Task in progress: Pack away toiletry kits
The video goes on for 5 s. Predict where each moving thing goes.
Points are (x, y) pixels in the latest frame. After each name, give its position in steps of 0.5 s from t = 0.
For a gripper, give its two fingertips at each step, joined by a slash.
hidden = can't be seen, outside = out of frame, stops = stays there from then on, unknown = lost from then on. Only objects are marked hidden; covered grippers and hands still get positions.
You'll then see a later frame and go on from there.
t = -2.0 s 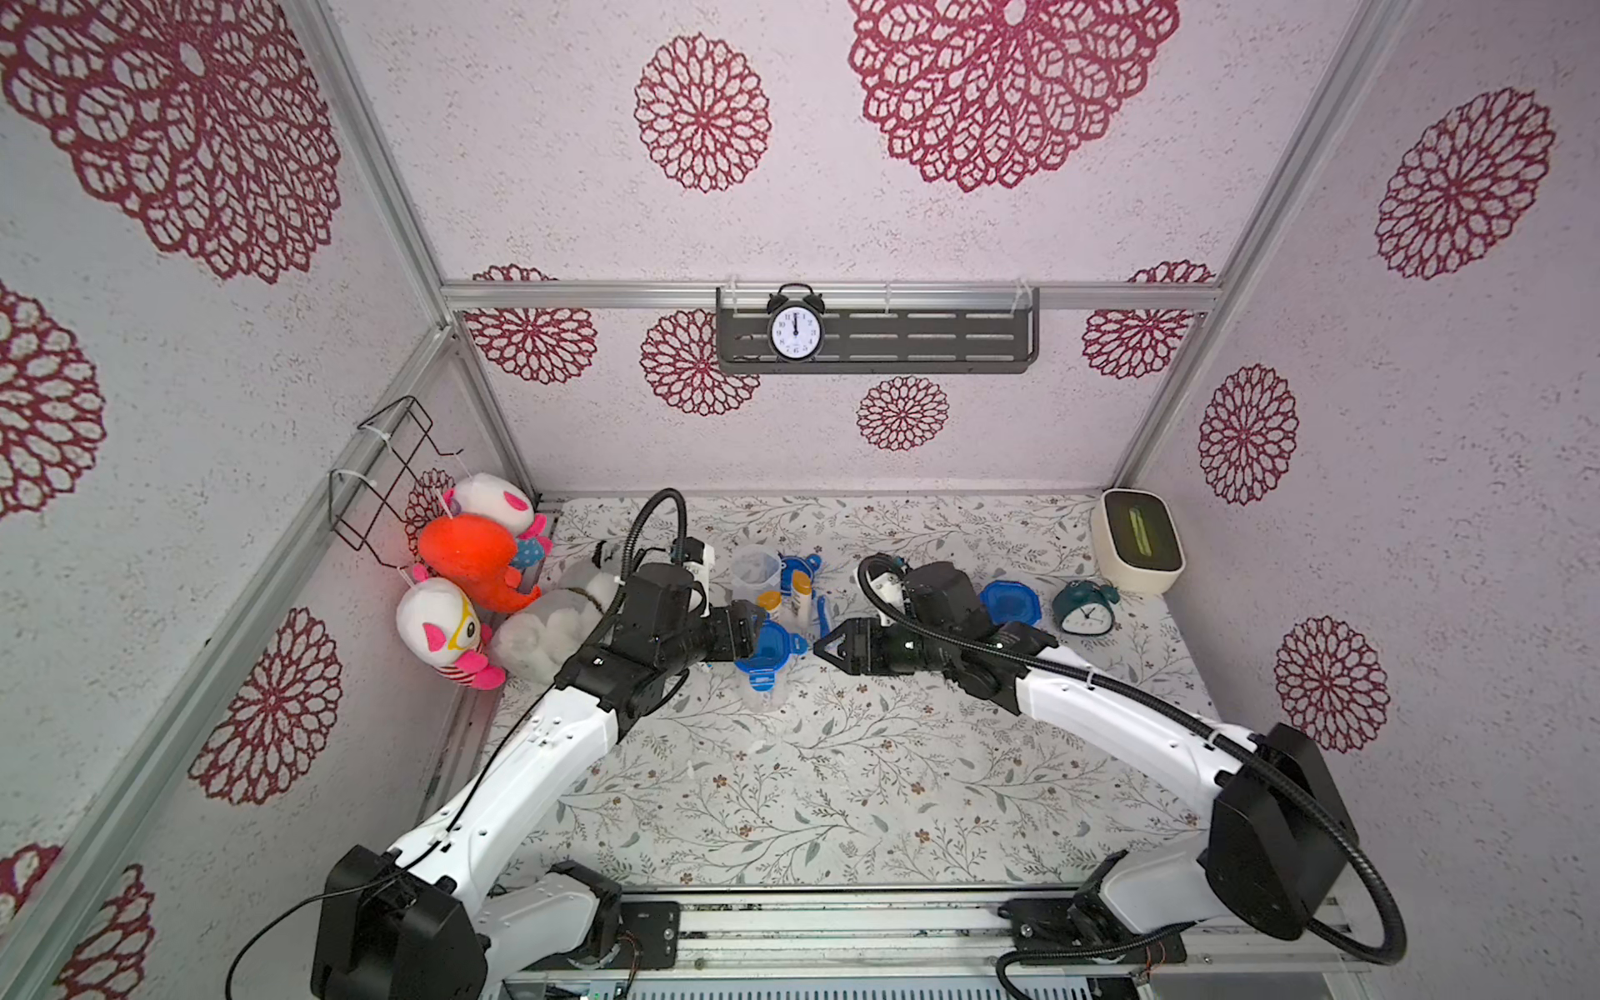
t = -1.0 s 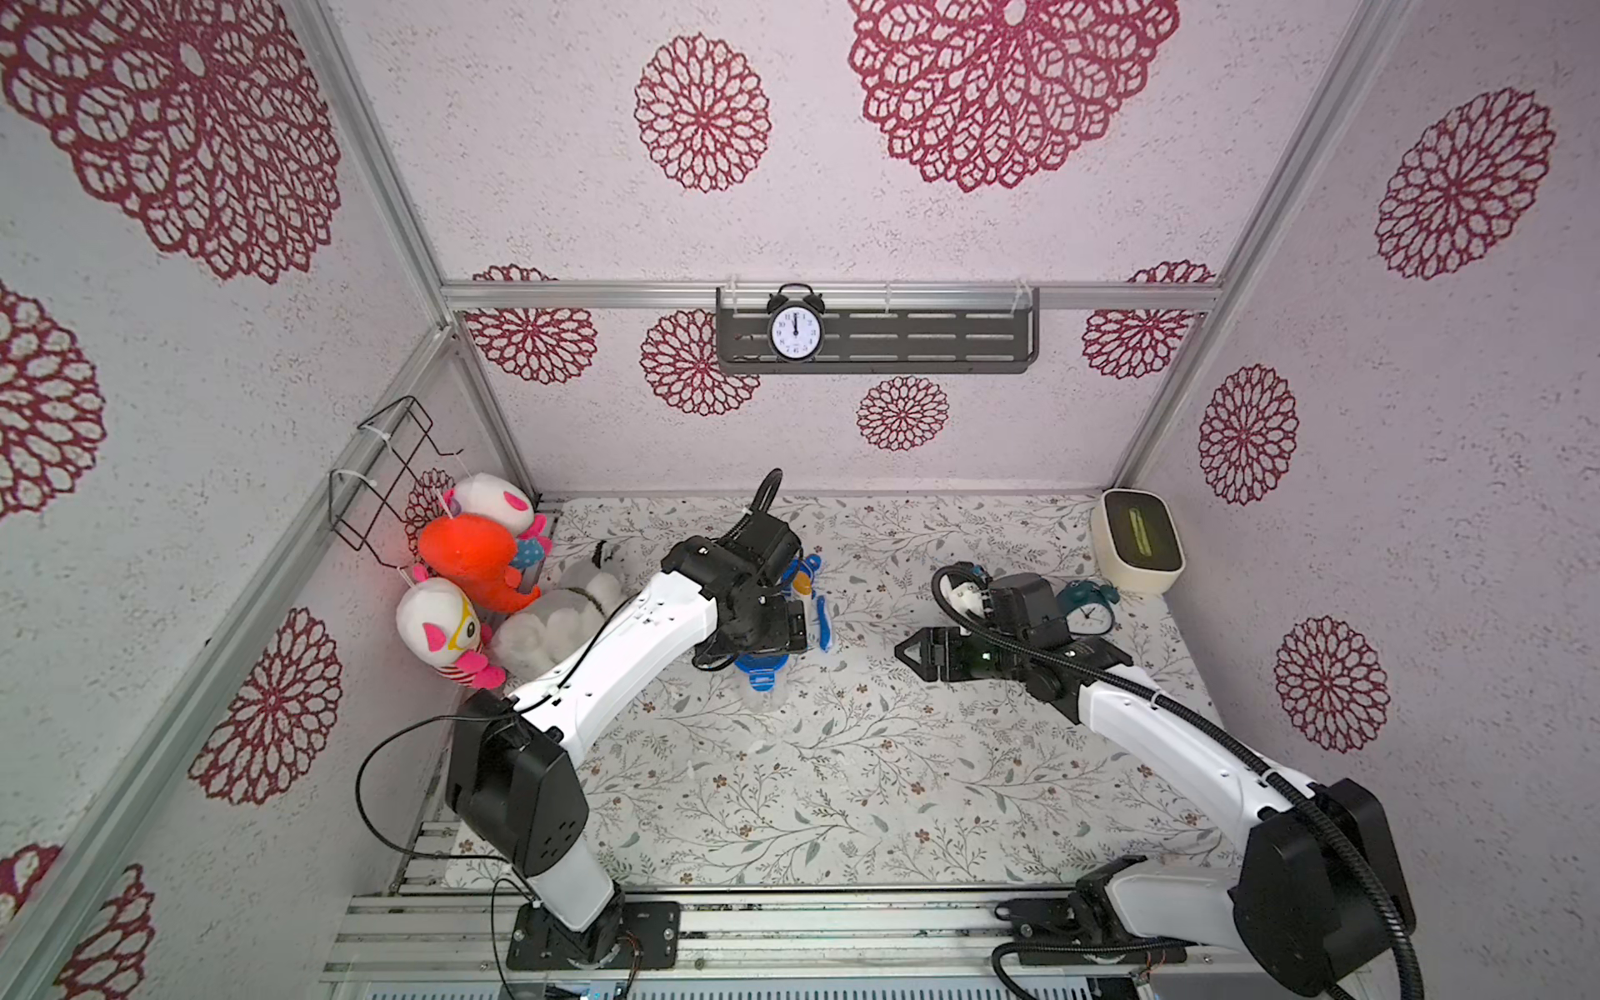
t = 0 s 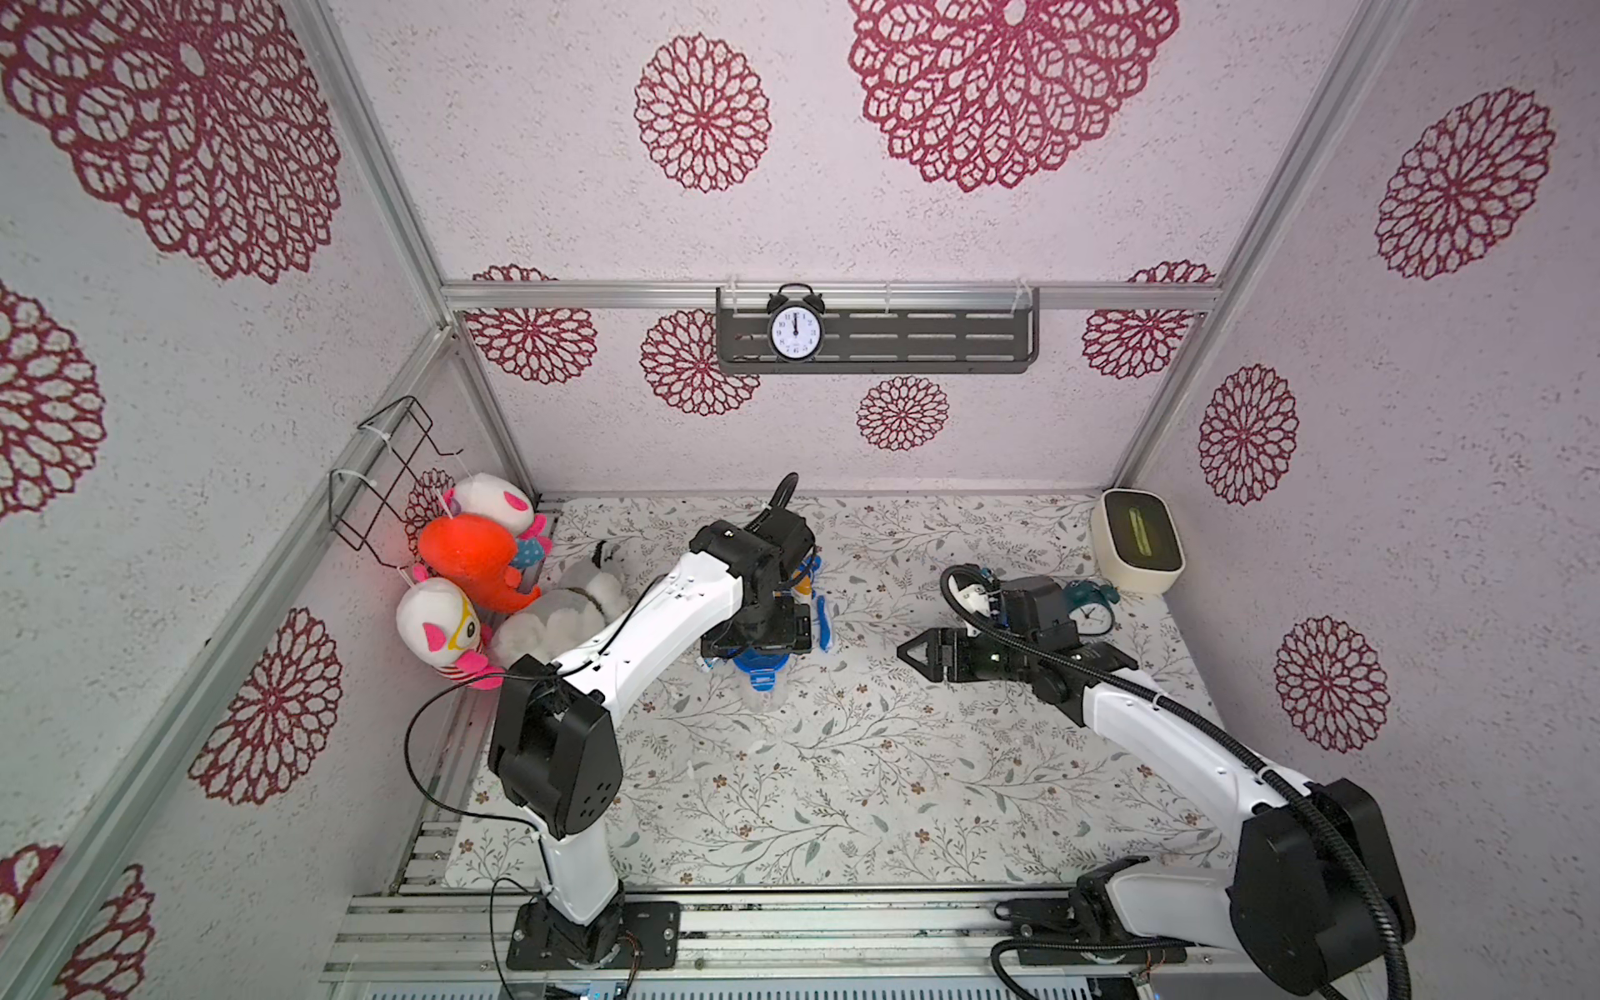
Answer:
robot's left gripper: (729, 654)/(797, 650) (730, 656)/(797, 651) (731, 657)/(796, 652) (735, 641)/(802, 639) (679, 656)/(737, 646) (701, 650)/(749, 633) (708, 646)/(754, 628) stops
robot's right gripper: (899, 652)/(929, 652) (905, 654)/(934, 655) (909, 653)/(938, 655) (905, 643)/(946, 640) (824, 639)/(854, 593) (746, 663)/(758, 606) (745, 673)/(756, 614) (749, 672)/(759, 613) (752, 671)/(762, 615) (754, 672)/(763, 613) (770, 677)/(776, 613)

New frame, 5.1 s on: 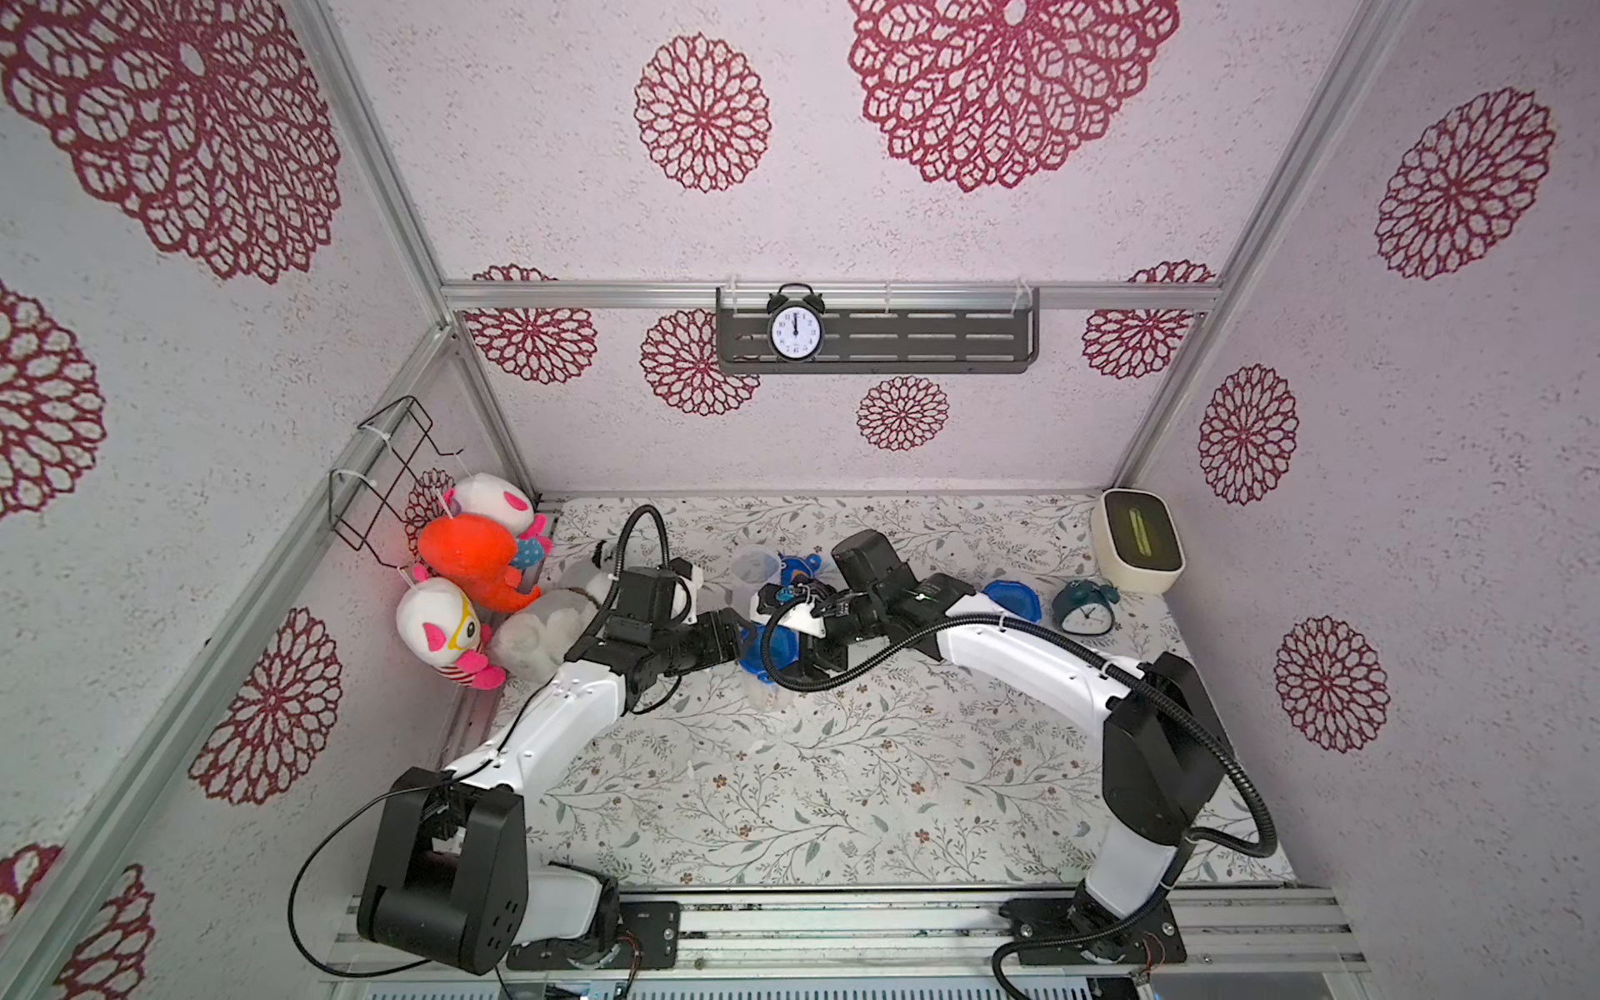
clear container with blue lid: (770, 657) (770, 656) (770, 655) (780, 651) (831, 633) (909, 569) (943, 545) (948, 551) hidden (950, 552) (950, 552)
robot's left gripper: (719, 645)/(756, 633) (724, 648)/(761, 636) (726, 646)/(762, 634) (722, 646)/(763, 633) (698, 615)/(747, 602) (706, 612)/(752, 598) (704, 601)/(752, 588) (705, 594)/(753, 581) (693, 589)/(740, 576) stops
robot's right gripper: (771, 676)/(775, 612) (771, 675)/(769, 614) (769, 677)/(765, 621) (763, 675)/(769, 624) (797, 669)/(815, 621) (900, 536)/(946, 515) (928, 525)/(976, 518) (929, 521)/(983, 514) (878, 509)/(916, 500) (812, 577)/(839, 568) (800, 578)/(821, 570)

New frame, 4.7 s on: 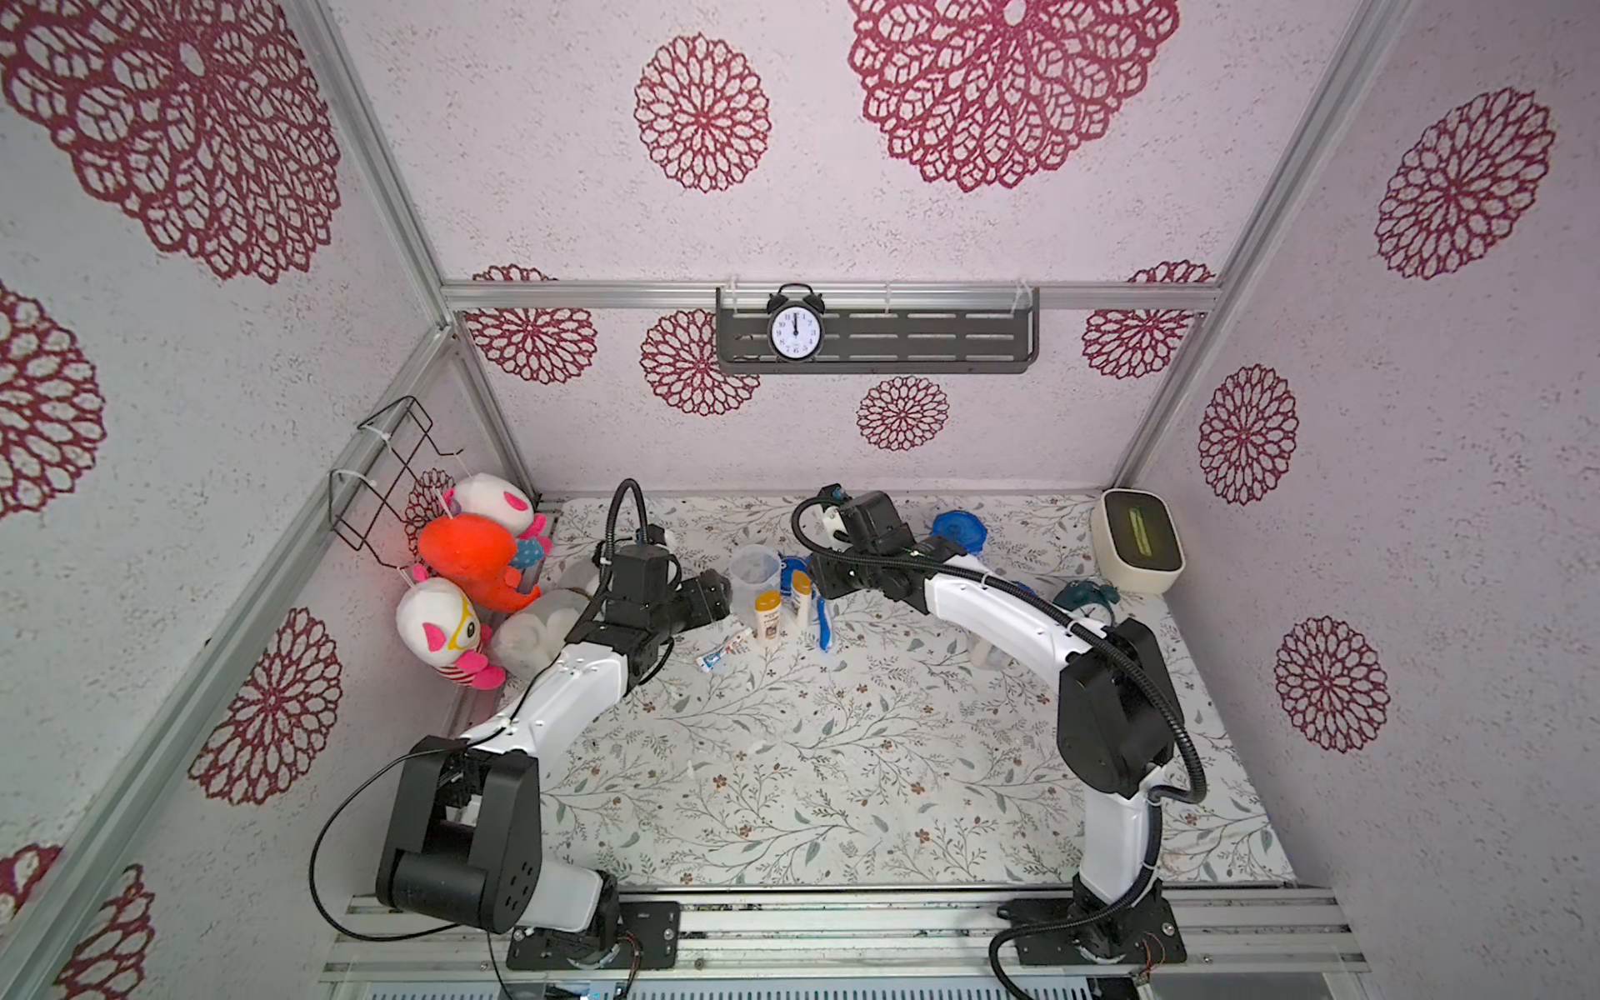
white bottle with orange cap: (803, 602) (803, 602) (803, 602) (815, 532) (781, 550) (760, 560) hidden (750, 590) stops
white bottle with orange cap: (768, 620) (768, 620) (768, 620) (768, 620) (768, 620) (780, 636) (810, 672) (810, 672) (810, 672) (815, 670) (816, 651)
robot's right gripper: (808, 571)/(832, 563) (797, 584)/(817, 576) (800, 588)/(811, 583) (813, 528)/(826, 522) (763, 533)/(774, 526) (748, 571)/(758, 563) (739, 570)/(759, 554) (784, 576)/(816, 550) (829, 683)/(849, 652) (823, 694)/(844, 664) (830, 696)/(843, 678)

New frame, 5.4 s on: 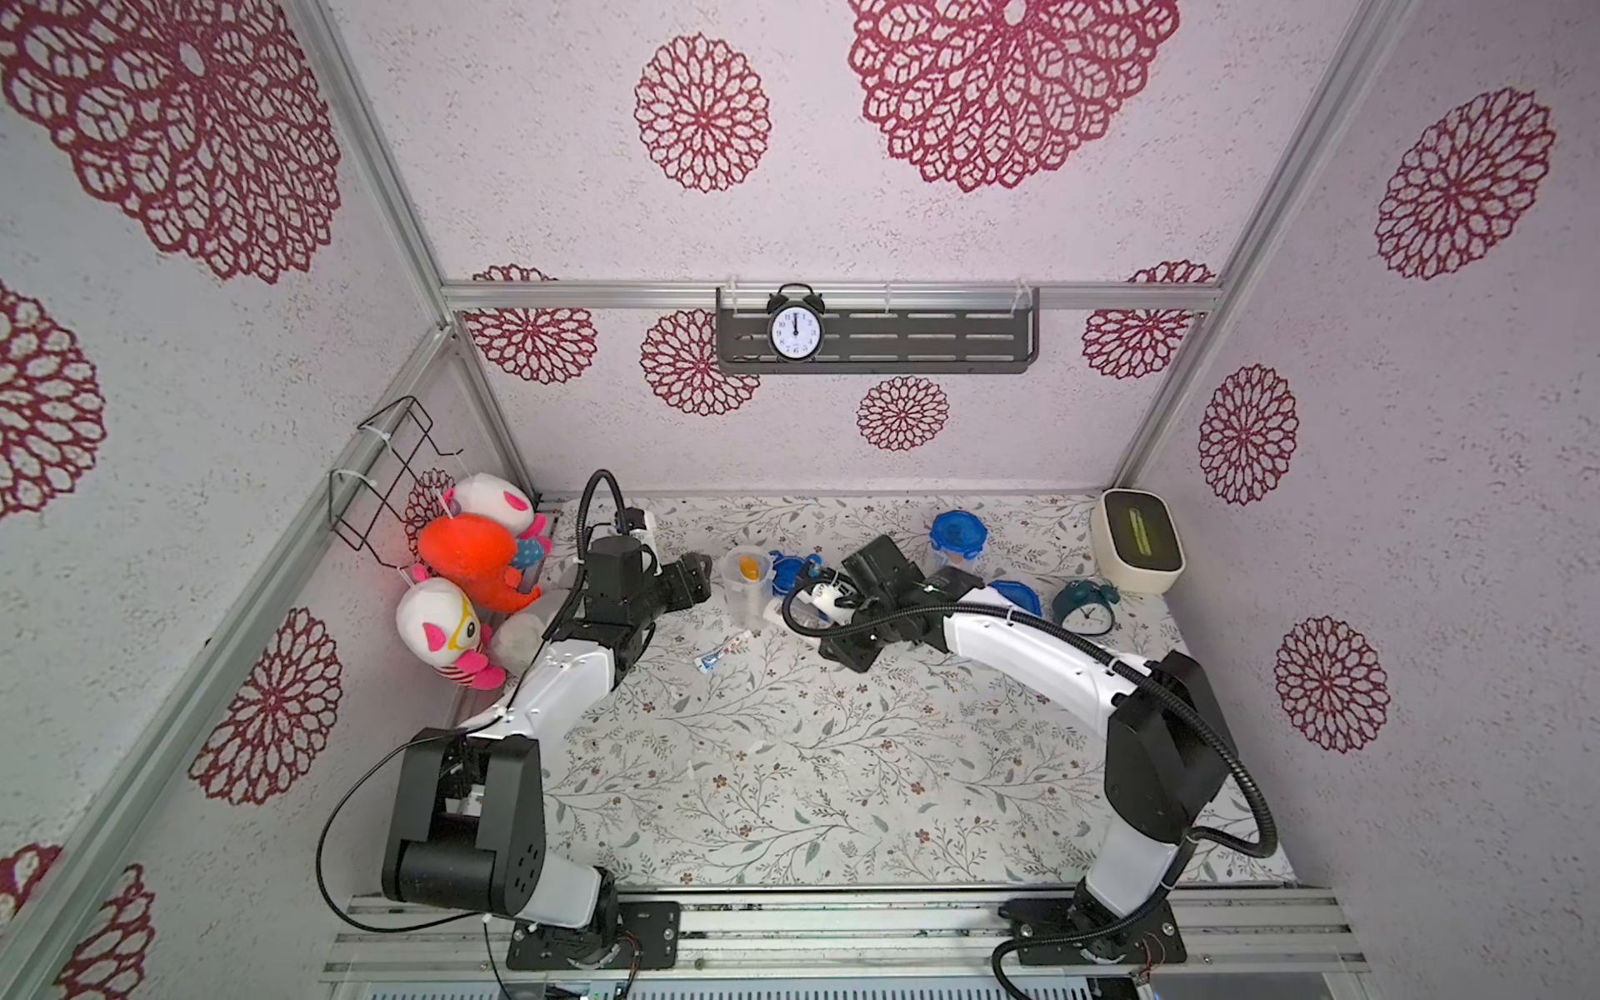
white bottle with orange cap: (817, 635) (795, 601) (772, 567) (768, 572) (765, 575) (763, 576) (760, 580) (752, 588) stops
robot's left gripper: (665, 571)/(708, 561) (679, 527)/(717, 522) (721, 530)/(746, 533) (727, 547)/(741, 548) (728, 559)/(739, 560) (739, 537)/(746, 537) (754, 551)/(757, 551) (752, 555)/(754, 555) (740, 559)/(748, 559) (700, 547)/(734, 541) (686, 599)/(725, 587)
robot's right gripper: (824, 652)/(839, 633) (790, 593)/(807, 577) (797, 594)/(816, 582) (786, 597)/(805, 585) (781, 589)/(799, 577) (782, 593)/(800, 582) (782, 593)/(800, 581) (772, 584)/(797, 567) (763, 562)/(792, 545) (846, 558)/(871, 559) (820, 604)/(840, 605)

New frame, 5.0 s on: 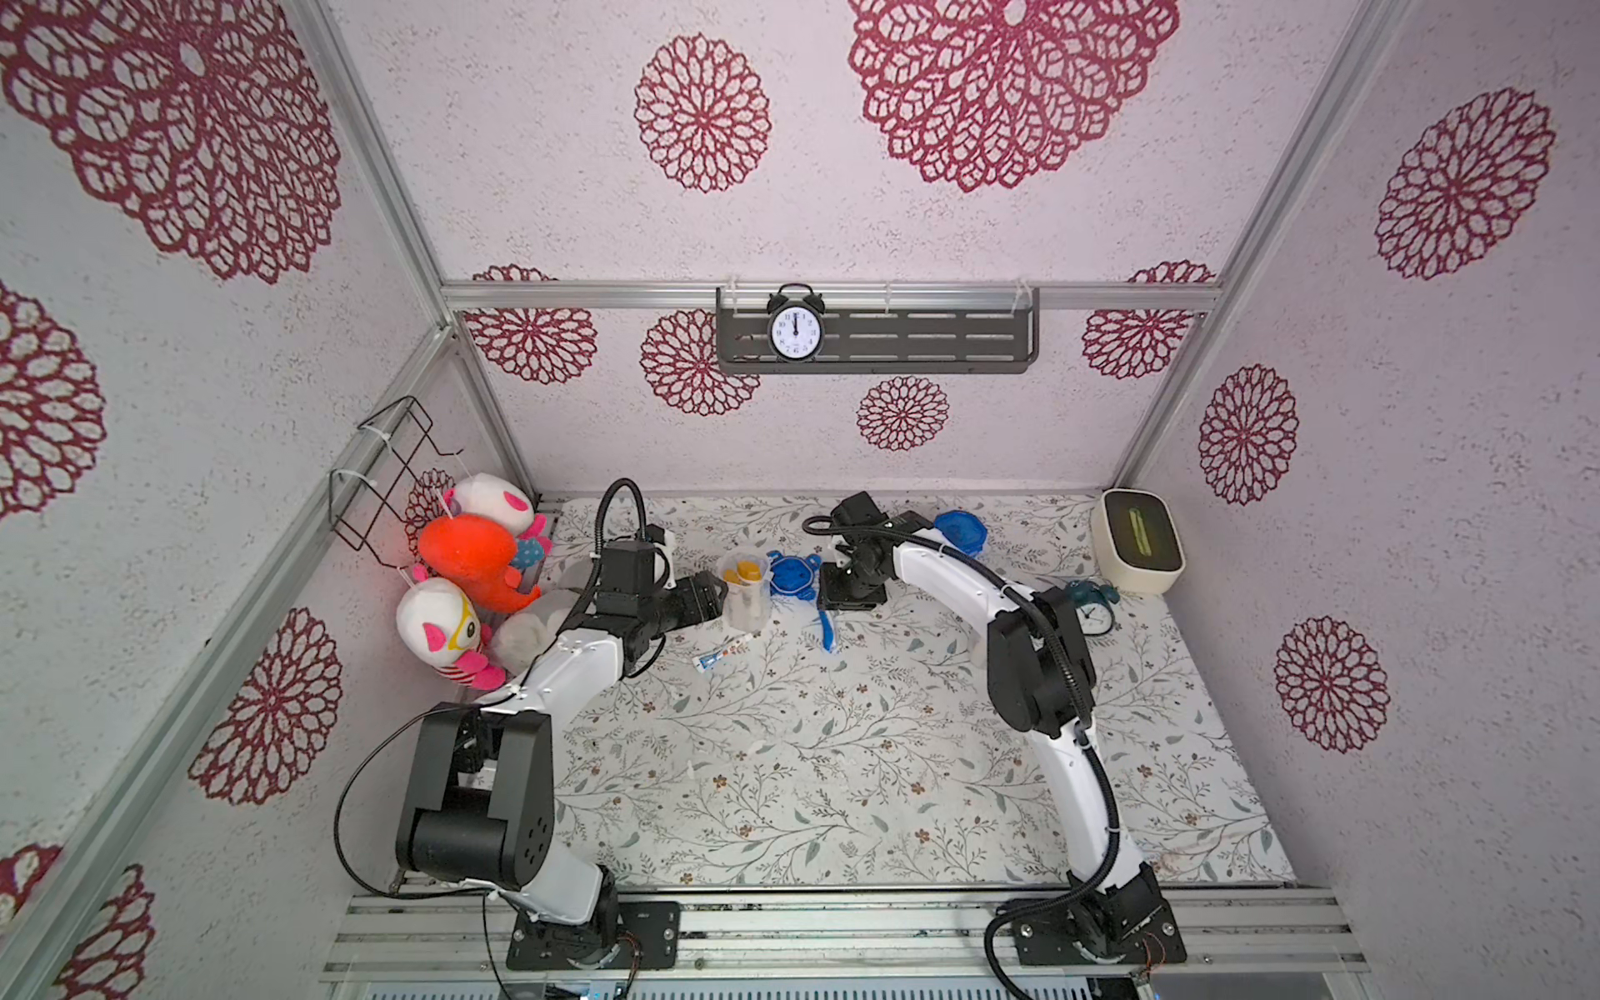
clear lidless container: (745, 592) (745, 592) (745, 592) (745, 592) (745, 592) (745, 592) (745, 592) (747, 592) (754, 595) (773, 607) (823, 641)
white bottle with orange cap: (750, 590) (750, 590) (750, 590) (750, 590) (750, 590) (750, 590) (750, 590) (752, 590) (759, 594) (778, 606) (828, 639)
white bottle with orange cap: (743, 595) (743, 595) (743, 595) (743, 595) (743, 595) (743, 595) (743, 595) (744, 595) (750, 598) (767, 609) (813, 643)
blue toothbrush: (825, 623) (825, 623) (821, 623) (817, 623) (815, 623) (815, 623) (828, 620) (838, 622) (848, 604) (852, 588) (840, 592)
robot's left gripper: (686, 599)/(725, 587) (675, 594)/(715, 582) (661, 602)/(704, 589) (659, 600)/(701, 587) (661, 602)/(703, 589) (661, 591)/(713, 575) (690, 557)/(731, 548) (712, 562)/(735, 558) (725, 567)/(734, 566) (750, 579)/(757, 578) (805, 616)/(813, 616)
robot's right gripper: (820, 604)/(840, 605) (819, 610)/(836, 611) (822, 604)/(828, 604) (817, 562)/(842, 561) (813, 603)/(835, 605) (810, 603)/(825, 605) (820, 604)/(831, 605) (828, 604)/(838, 605) (840, 604)/(850, 605) (847, 545)/(857, 544) (830, 549)/(838, 544)

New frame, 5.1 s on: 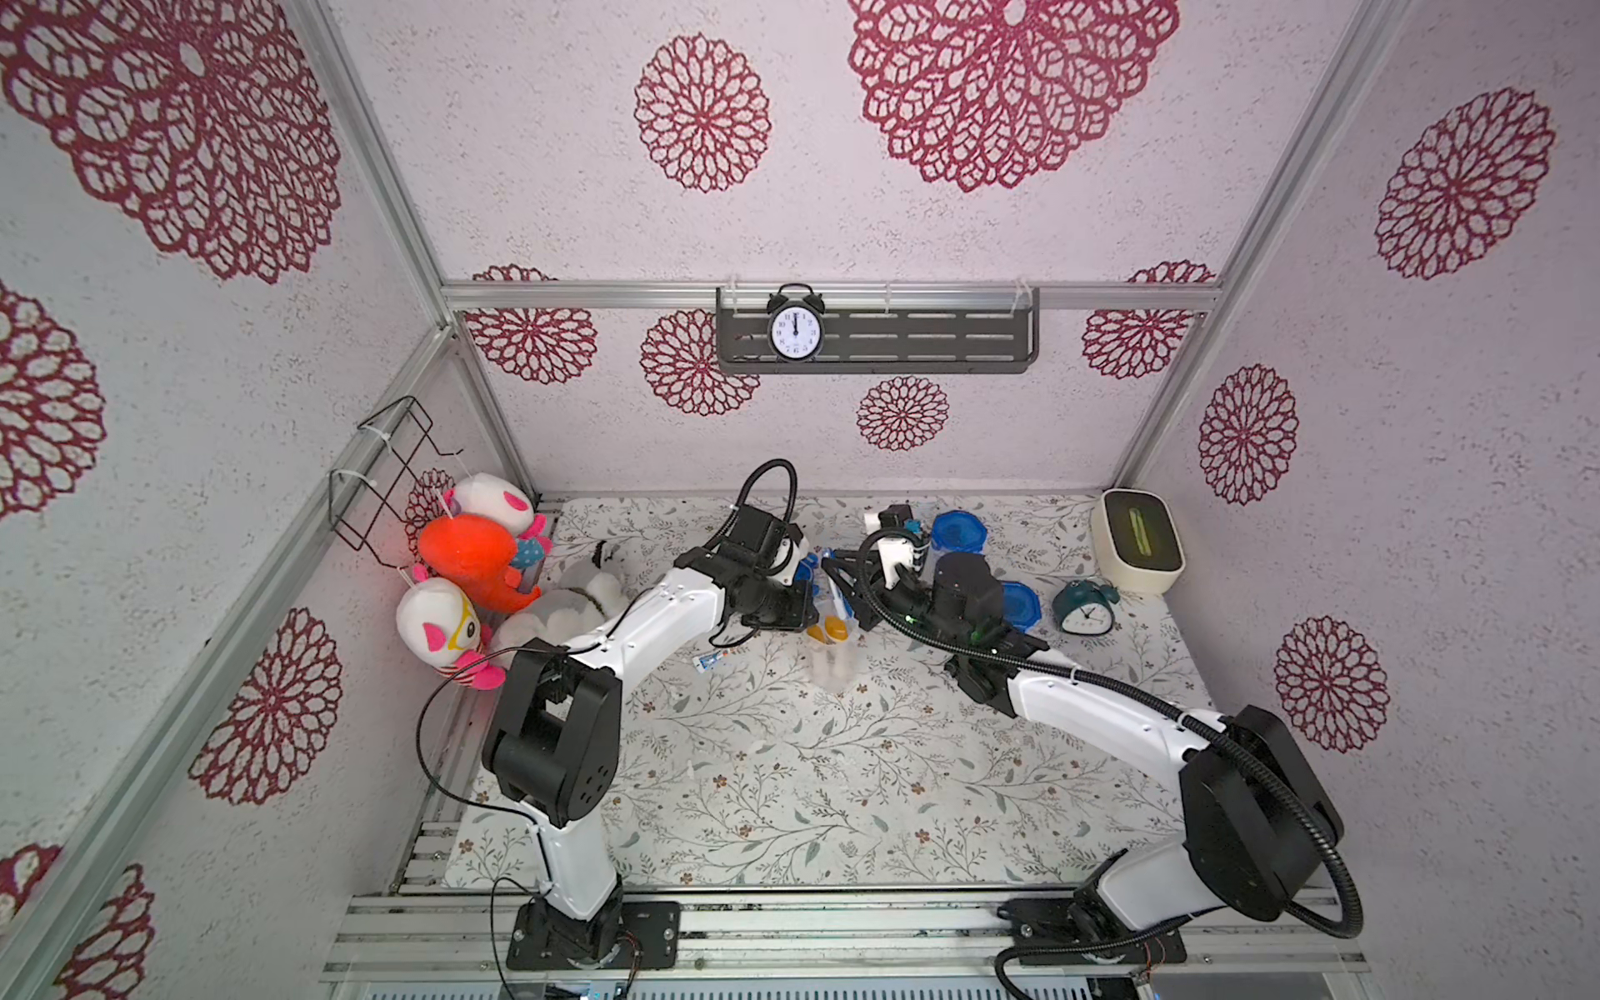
blue toothbrush: (837, 592) (845, 607) (840, 610) (837, 635) (837, 644) (836, 652) stops
small toothpaste tube: (723, 652) (723, 652) (723, 652) (723, 652) hidden hidden hidden hidden hidden (741, 570) (795, 582)
robot's left gripper: (808, 618)/(816, 618) (809, 619)/(819, 620) (782, 595)/(817, 597) (702, 618)/(744, 616) (689, 636)/(737, 636) (694, 658)/(731, 661) (695, 652)/(727, 658) (704, 662)/(719, 666) (707, 664)/(709, 664) (741, 604)/(743, 605) (788, 615)/(790, 616)
robot's right gripper: (825, 561)/(833, 555) (836, 580)/(844, 573) (828, 579)/(836, 573) (817, 595)/(825, 588) (823, 617)/(846, 599) (893, 574)/(917, 565) (892, 607)/(913, 601) (898, 602)/(918, 597) (899, 601)/(917, 599) (836, 576)/(850, 573) (813, 556)/(824, 555)

